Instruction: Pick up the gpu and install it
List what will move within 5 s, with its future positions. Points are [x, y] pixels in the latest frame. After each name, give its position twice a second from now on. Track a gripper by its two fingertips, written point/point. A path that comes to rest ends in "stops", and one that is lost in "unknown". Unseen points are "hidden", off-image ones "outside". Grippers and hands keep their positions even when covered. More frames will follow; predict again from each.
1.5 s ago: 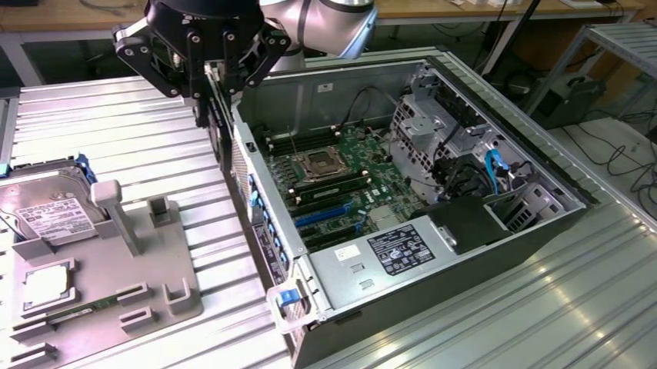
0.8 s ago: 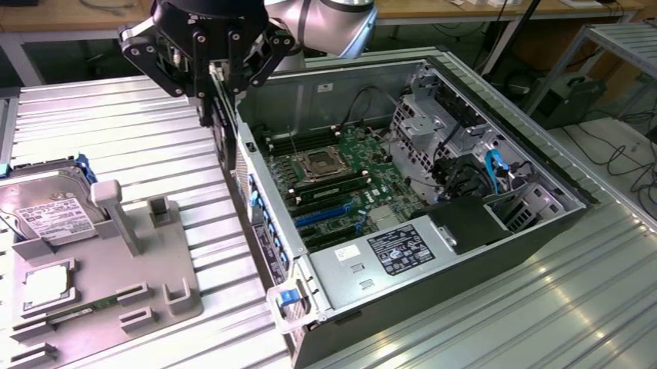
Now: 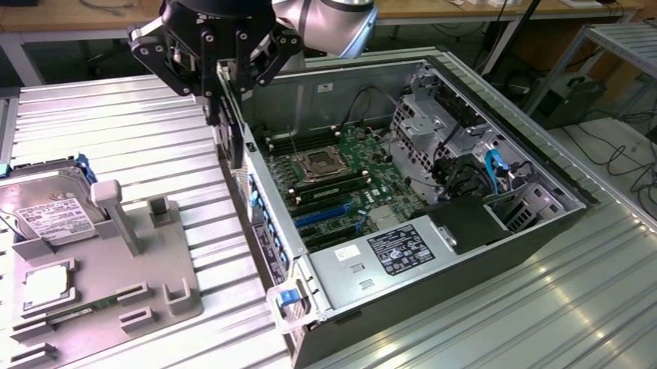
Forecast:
graphics card with black fan: [229, 109] [232, 108] [234, 107] [239, 106] [245, 105] [251, 105] [259, 104] [266, 103] [273, 102] [279, 101] [285, 100]
gripper: [234, 117]/[216, 120] [237, 116]/[219, 119] [239, 116]/[222, 119] [242, 115]/[225, 118] [247, 115]/[230, 117] [255, 114]/[238, 116] [261, 113]/[245, 115] [269, 112]/[253, 114] [278, 111]/[262, 113] [283, 110]/[267, 112] [288, 110]/[272, 112]

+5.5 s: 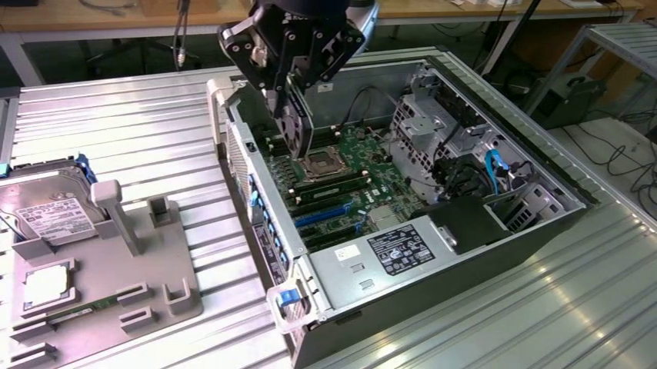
graphics card with black fan: [291, 100] [295, 100] [300, 99] [305, 99] [309, 99] [313, 99] [317, 99] [321, 99] [325, 99] [329, 98] [333, 98]
gripper: [293, 110]/[277, 113] [297, 110]/[282, 113] [301, 110]/[287, 113] [306, 110]/[291, 113] [310, 110]/[296, 113] [314, 110]/[300, 113] [318, 110]/[304, 113] [323, 110]/[309, 112] [327, 109]/[313, 112] [330, 109]/[317, 112] [335, 109]/[321, 111]

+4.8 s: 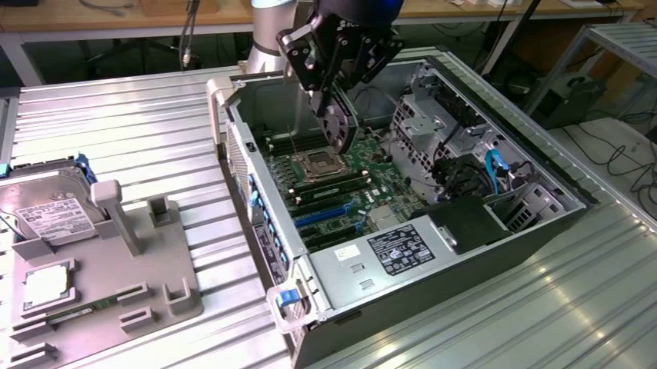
graphics card with black fan: [332, 98] [336, 98] [340, 99] [343, 100] [347, 100] [350, 102] [352, 103] stops
gripper: [333, 109]/[319, 111] [337, 109]/[324, 111] [341, 109]/[328, 111] [345, 111]/[332, 114] [349, 113]/[336, 115] [353, 113]/[340, 116] [355, 114]/[342, 117] [357, 115]/[345, 118] stops

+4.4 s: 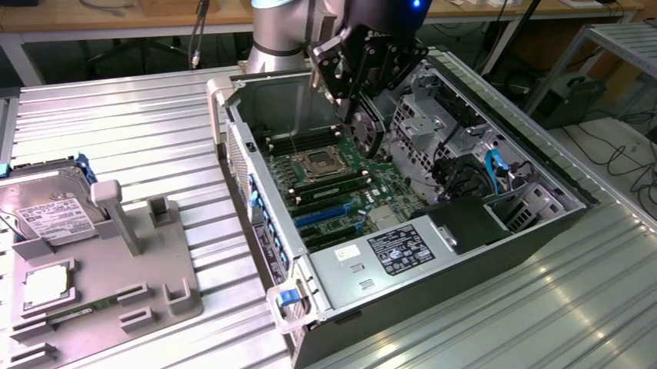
graphics card with black fan: [355, 104] [356, 104] [357, 105] [358, 105] [360, 106] [362, 107] [363, 107] [365, 108] [367, 109] stops
gripper: [358, 116]/[346, 119] [359, 116]/[347, 119] [360, 117]/[348, 120] [361, 118]/[349, 120] [363, 118]/[350, 121] [364, 119]/[352, 122] [368, 121]/[356, 123] [371, 122]/[359, 124] [372, 122]/[360, 125] stops

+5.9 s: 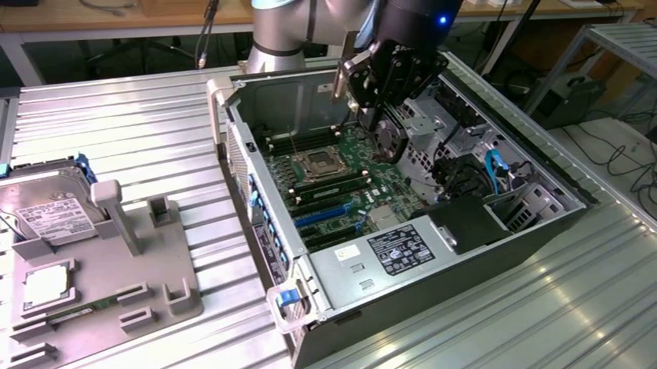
graphics card with black fan: [376, 111] [379, 111] [384, 109] stops
gripper: [381, 124]/[370, 126] [385, 123]/[374, 126] [391, 122]/[380, 125] [398, 120]/[386, 123] stops

